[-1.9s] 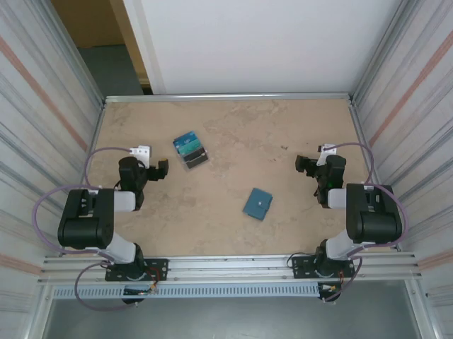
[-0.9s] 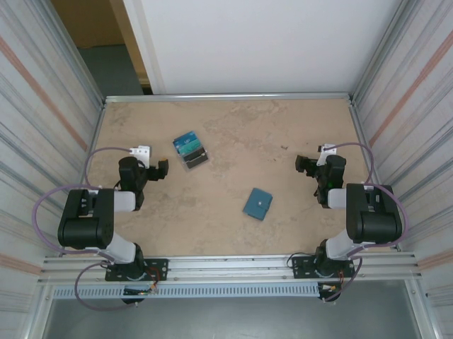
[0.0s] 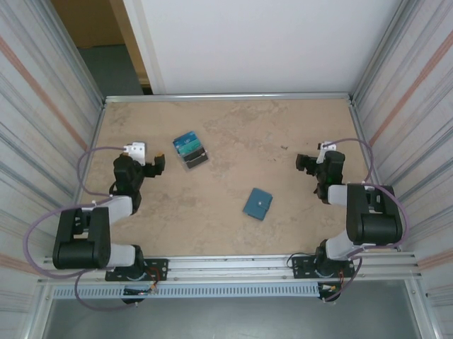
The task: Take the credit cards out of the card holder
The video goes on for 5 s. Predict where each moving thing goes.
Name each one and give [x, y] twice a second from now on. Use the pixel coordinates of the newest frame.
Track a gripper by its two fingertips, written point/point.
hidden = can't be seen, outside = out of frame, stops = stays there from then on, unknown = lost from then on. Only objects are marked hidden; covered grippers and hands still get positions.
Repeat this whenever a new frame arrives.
teal card holder: [258, 203] [258, 203] [258, 203] [258, 203] [258, 203] [258, 203] [258, 203] [258, 205] [257, 203] [251, 190] [246, 179]
robot's left gripper: [134, 151]/[159, 152] [123, 151]/[149, 147] [136, 150]/[161, 146] [160, 154]/[185, 155] [156, 158]/[179, 154] [161, 157]/[184, 153] [163, 157]/[186, 154] [163, 157]/[186, 154] [162, 154]/[185, 149] [180, 158]/[202, 154] [216, 161]/[232, 162]
robot's right gripper: [303, 155]/[326, 157] [311, 149]/[335, 155] [302, 166]/[326, 177] [271, 186]/[297, 194] [258, 194]/[283, 204] [250, 197]/[273, 207] [248, 200]/[271, 209] [250, 204]/[270, 210] [247, 203]/[264, 206] [245, 194]/[261, 194] [237, 184]/[252, 180]

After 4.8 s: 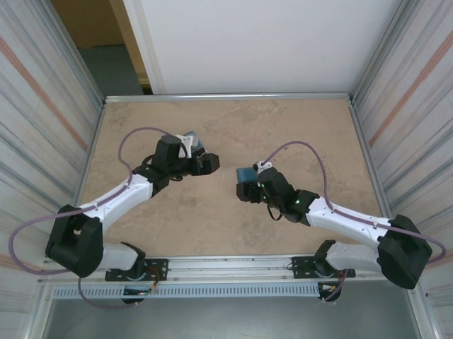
teal card holder: [247, 180] [244, 177] [239, 175] [233, 173] [230, 173] [234, 181] [236, 180] [236, 180] [238, 178] [242, 176] [241, 174]
robot's left gripper: [202, 161]/[220, 159] [226, 161]/[238, 164] [232, 168]/[240, 170] [235, 168]/[237, 168] [223, 163]/[224, 164] [229, 170]/[230, 171] [230, 169]/[230, 171] [230, 169]/[230, 171] [229, 160]/[230, 167] [227, 172]/[231, 182] [235, 176]/[238, 185]
robot's right gripper: [240, 186]/[255, 183] [236, 182]/[251, 178] [232, 181]/[247, 177] [228, 181]/[248, 175] [246, 160]/[262, 159] [240, 170]/[250, 166] [232, 177]/[238, 171] [233, 174]/[234, 172] [237, 171]/[239, 170] [243, 166]/[245, 165] [240, 166]/[242, 165]

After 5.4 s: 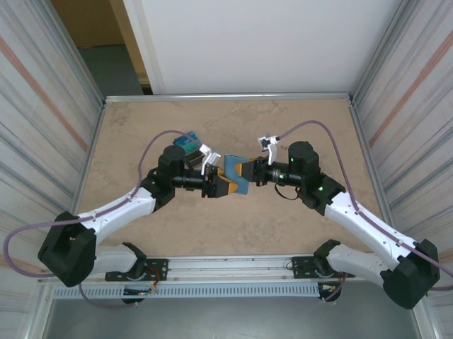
teal card holder: [236, 174] [236, 173] [235, 172] [233, 170] [229, 165] [226, 160] stops
robot's left gripper: [236, 179]/[238, 186] [233, 180]/[234, 184] [233, 179]/[234, 183] [234, 180]/[234, 182] [227, 173]/[229, 174] [224, 167]/[226, 169] stops
robot's right gripper: [236, 166]/[238, 164] [237, 163]/[239, 162] [235, 163]/[237, 162] [233, 165]/[241, 162] [234, 162]/[250, 160] [234, 163]/[249, 163] [228, 161]/[239, 161] [229, 160]/[237, 160] [231, 161]/[234, 161] [234, 160]/[235, 160] [241, 159]/[246, 160]

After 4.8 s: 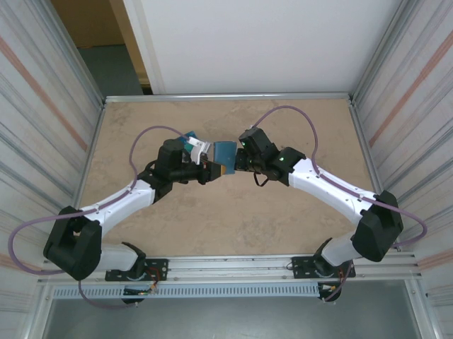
teal card holder: [224, 157] [226, 159] [227, 160] [228, 163] [228, 162] [229, 162] [230, 167] [233, 176] [238, 172] [243, 165] [243, 162]
robot's left gripper: [224, 166]/[226, 167] [224, 165]/[225, 166] [225, 169]/[226, 170] [226, 171]/[226, 173] [225, 171]/[226, 173] [226, 169]/[227, 172] [227, 174]/[227, 177] [232, 186]/[231, 189] [233, 178]/[232, 188] [236, 170]/[242, 186] [235, 162]/[249, 180]
robot's right gripper: [240, 158]/[241, 158] [242, 159]/[255, 160] [241, 156]/[261, 153] [236, 159]/[256, 155] [240, 163]/[253, 159] [242, 167]/[251, 163] [241, 170]/[246, 165] [241, 177]/[243, 172] [243, 173]/[244, 173] [250, 168]/[250, 167] [249, 165]/[250, 165]

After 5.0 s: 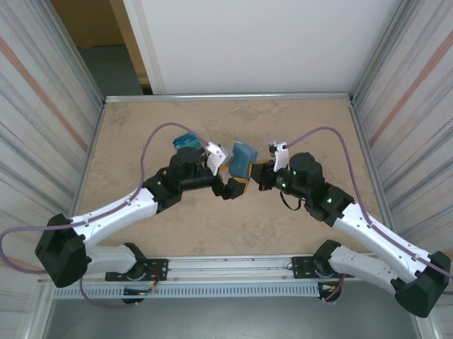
teal card holder: [243, 162] [246, 158] [245, 157] [246, 156] [250, 156] [251, 157] [251, 158] [247, 156] stops
robot's left gripper: [235, 162]/[249, 180] [234, 160]/[245, 172] [235, 161]/[241, 167] [235, 161]/[240, 166] [236, 161]/[241, 167] [238, 163]/[241, 168] [238, 163]/[245, 172] [238, 163]/[238, 163] stops

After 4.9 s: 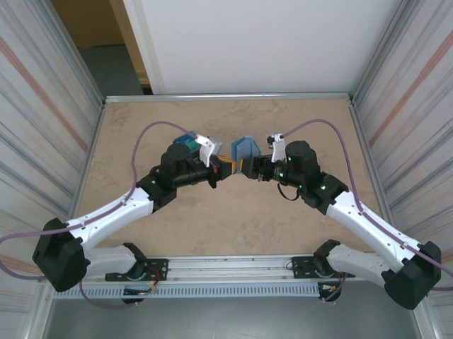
teal card holder: [246, 155] [247, 154] [248, 153] [247, 152] [246, 151] [245, 151] [243, 153] [241, 158] [239, 171] [241, 180] [245, 188]
robot's left gripper: [237, 161]/[237, 162] [237, 163]/[237, 163] [233, 159]/[234, 159] [234, 159]/[234, 160] [233, 160]/[234, 160] [231, 157]/[237, 163] [233, 158]/[239, 163] [234, 163]/[235, 164] [229, 175]/[231, 175] [234, 192]/[236, 191] [241, 193]/[242, 192]
robot's right gripper: [241, 161]/[254, 159] [243, 161]/[255, 159] [246, 159]/[259, 157] [245, 163]/[259, 158] [253, 161]/[254, 161] [256, 161]/[257, 160] [253, 164]/[255, 164] [253, 163]/[267, 162] [266, 159]/[290, 161] [268, 158]/[291, 161] [252, 170]/[269, 174]

